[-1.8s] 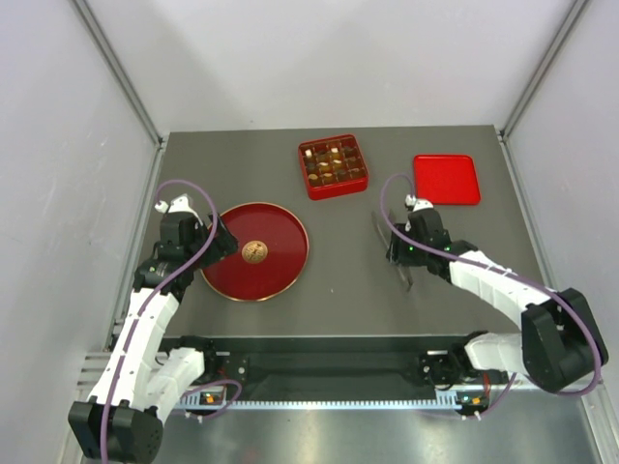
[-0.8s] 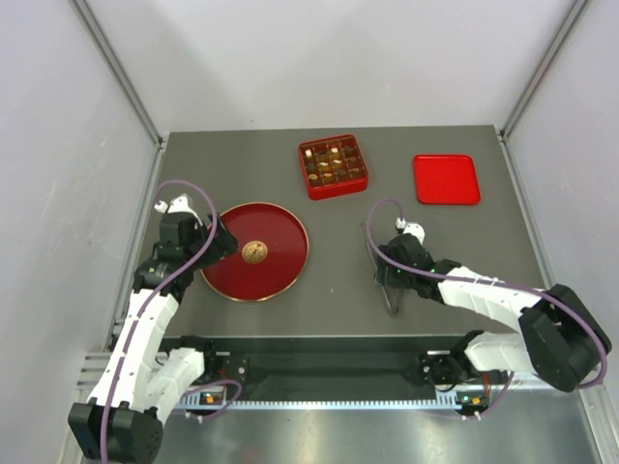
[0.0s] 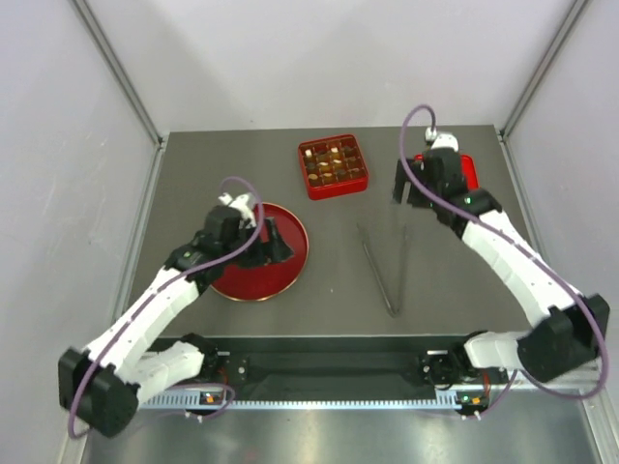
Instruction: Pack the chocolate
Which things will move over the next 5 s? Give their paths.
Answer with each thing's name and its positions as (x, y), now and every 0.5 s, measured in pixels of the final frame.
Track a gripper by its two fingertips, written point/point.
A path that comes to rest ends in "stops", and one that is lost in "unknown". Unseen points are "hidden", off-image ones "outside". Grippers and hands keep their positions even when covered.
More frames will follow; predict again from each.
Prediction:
red square lid: (446, 179) (446, 179) (447, 180) (446, 179) (432, 169) (385, 168) (344, 201) (326, 214) (322, 219) (323, 222) (330, 225)
robot's left gripper: (266, 257)/(292, 252) (302, 239)/(329, 237) (286, 232)/(315, 230) (280, 235)/(310, 232) (272, 229)/(299, 223) (288, 208)/(307, 198) (291, 211)/(307, 197) (294, 221)/(307, 201) (284, 219)/(295, 197) (290, 220)/(297, 201) (297, 206)/(297, 203)
robot's right gripper: (396, 191)/(429, 194) (410, 184)/(423, 185) (412, 190)/(422, 191) (416, 188)/(417, 188) (414, 159)/(414, 159) (378, 152)/(378, 152) (339, 190)/(339, 190) (320, 200)/(320, 200) (317, 205)/(318, 205) (310, 210)/(310, 210) (317, 217)/(331, 211)

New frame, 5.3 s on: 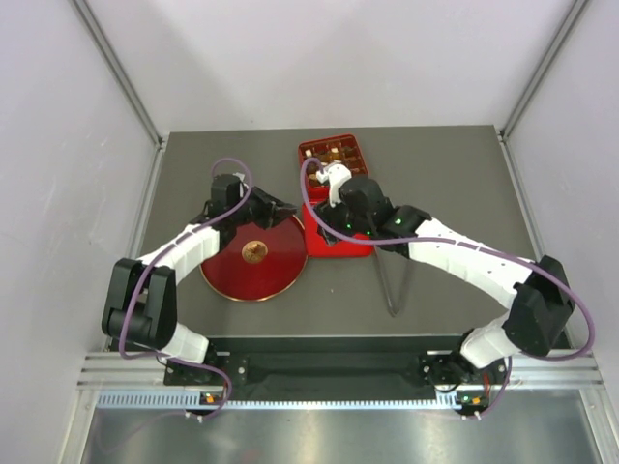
red square lid: (338, 229) (339, 228) (344, 229) (344, 229) (344, 229) (344, 230) (341, 230) (339, 215) (329, 209) (325, 213) (309, 198)
robot's left gripper: (295, 209)/(296, 207) (291, 221)/(298, 217) (297, 243)/(304, 241) (290, 236)/(298, 233) (276, 230)/(294, 224) (273, 228)/(293, 221) (268, 214)/(290, 207) (268, 210)/(290, 202) (283, 206)/(301, 198) (305, 205)/(306, 204) (283, 197)/(285, 195)
robot's right gripper: (320, 229)/(336, 218) (335, 227)/(347, 225) (355, 221)/(367, 220) (358, 226)/(369, 225) (366, 207)/(376, 206) (370, 211)/(373, 211) (370, 212)/(371, 212) (372, 188)/(373, 188) (365, 179)/(365, 178) (355, 187)/(364, 187) (311, 242)/(332, 214)

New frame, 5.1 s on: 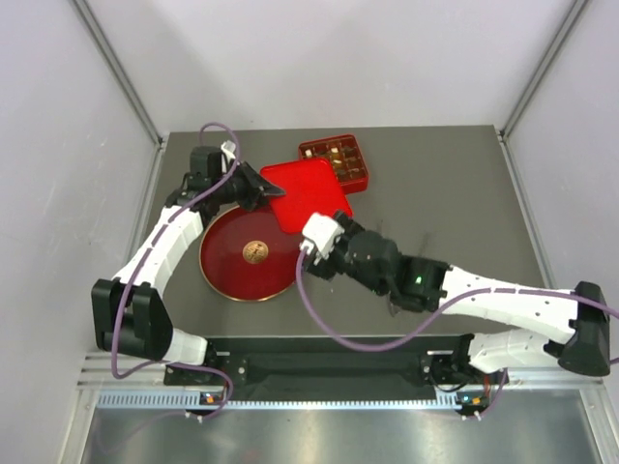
red square lid: (306, 194) (305, 198) (305, 206) (305, 212) (322, 208) (381, 162) (384, 145) (362, 143) (357, 143) (356, 147) (354, 153)
robot's left gripper: (282, 195)/(284, 193) (281, 199)/(282, 197) (279, 205)/(281, 203) (280, 208)/(282, 205) (271, 193)/(284, 174) (257, 161)/(272, 146) (285, 180)/(300, 173) (293, 182)/(305, 177) (299, 183)/(310, 178) (305, 180)/(308, 178) (307, 181)/(310, 180)
robot's right gripper: (311, 250)/(329, 222) (304, 246)/(313, 222) (296, 237)/(297, 235) (298, 239)/(299, 237) (310, 235)/(312, 232) (372, 172)/(375, 171) (385, 142)/(387, 142) (366, 143)/(368, 143) (363, 139)/(365, 139) (366, 142)/(367, 142) (363, 151)/(365, 150)

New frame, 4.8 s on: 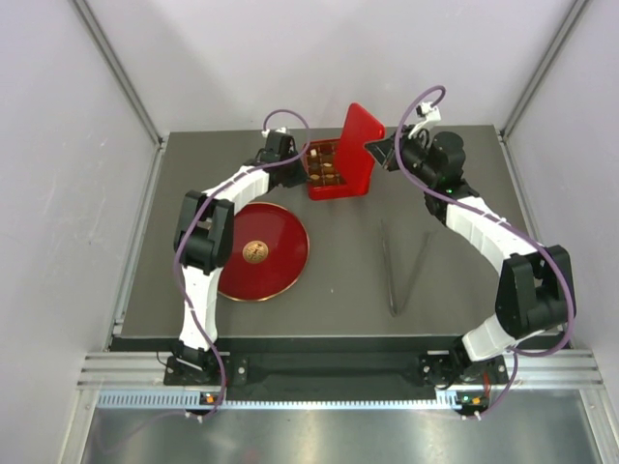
red square lid: (359, 148) (347, 160) (335, 169) (324, 172) (330, 172) (337, 172) (343, 174) (345, 180) (345, 185) stops
robot's left gripper: (307, 180)/(309, 179) (306, 185)/(308, 184) (293, 189)/(305, 184) (293, 167)/(303, 160) (302, 173)/(310, 167) (307, 171)/(312, 167) stops
robot's right gripper: (367, 144)/(369, 144) (358, 159)/(359, 159) (347, 154)/(348, 154) (342, 156)/(342, 156) (345, 157)/(345, 158) (351, 151)/(352, 153) (360, 149)/(363, 153) (363, 142)/(369, 148) (376, 141)/(385, 148) (391, 167)/(403, 177) (369, 181)/(382, 191)

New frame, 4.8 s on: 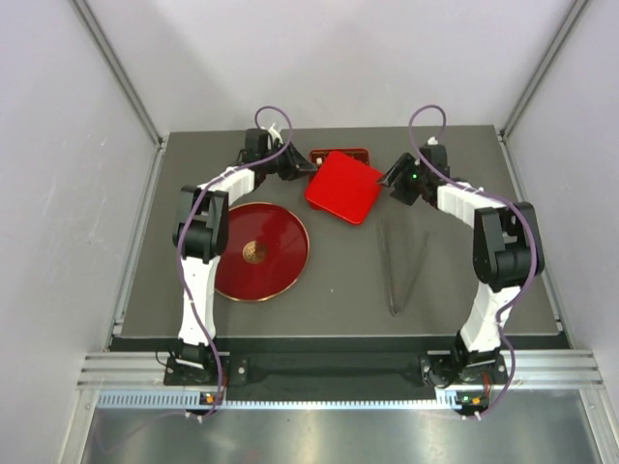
red square lid: (345, 188) (343, 188) (342, 188) (342, 186) (342, 181) (342, 175) (342, 171) (341, 171) (341, 171) stops
robot's right gripper: (377, 183)/(390, 194) (367, 180)/(379, 190) (370, 186)/(377, 193) (371, 184)/(376, 189) (372, 171)/(377, 175) (370, 165)/(375, 168) (367, 160)/(372, 163) stops

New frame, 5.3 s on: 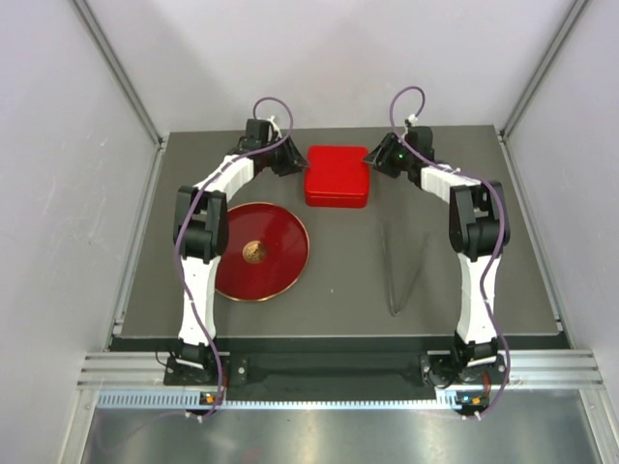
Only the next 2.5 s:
robot's left gripper: (300, 169)/(308, 165) (300, 166)/(305, 163) (315, 159)/(315, 159) (316, 172)/(316, 172) (293, 155)/(306, 149) (270, 204)/(298, 201)
robot's right gripper: (364, 160)/(373, 167) (367, 154)/(379, 161) (347, 150)/(347, 150) (335, 177)/(335, 177) (355, 157)/(378, 162) (383, 196)/(417, 200)

